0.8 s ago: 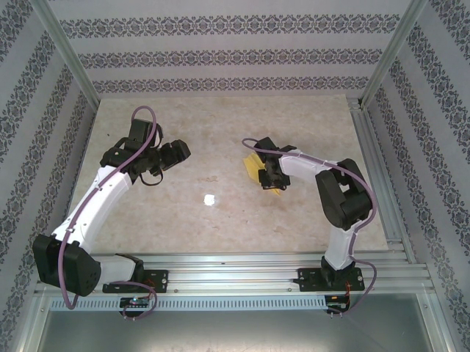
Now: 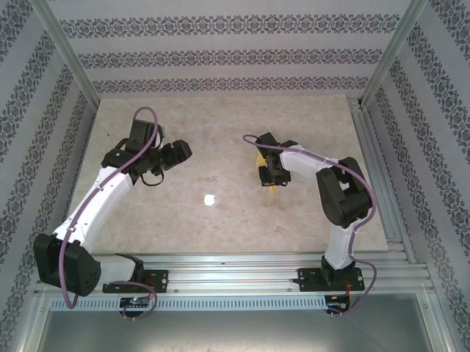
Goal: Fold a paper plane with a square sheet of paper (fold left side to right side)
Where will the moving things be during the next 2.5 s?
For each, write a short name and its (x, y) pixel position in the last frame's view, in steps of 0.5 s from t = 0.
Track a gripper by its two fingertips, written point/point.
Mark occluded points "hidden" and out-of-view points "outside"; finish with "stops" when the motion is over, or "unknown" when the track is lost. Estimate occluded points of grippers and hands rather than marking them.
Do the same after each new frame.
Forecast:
robot's left gripper: (171, 164)/(188, 154) (164, 166)/(185, 156) (136, 179)/(161, 169) (121, 181)/(149, 174) (135, 169)/(161, 169) (142, 163)/(167, 165)
robot's right gripper: (270, 184)/(272, 183) (271, 167)/(284, 167) (311, 165)/(337, 172) (325, 165)/(349, 174) (317, 151)/(341, 155) (314, 151)/(339, 155)

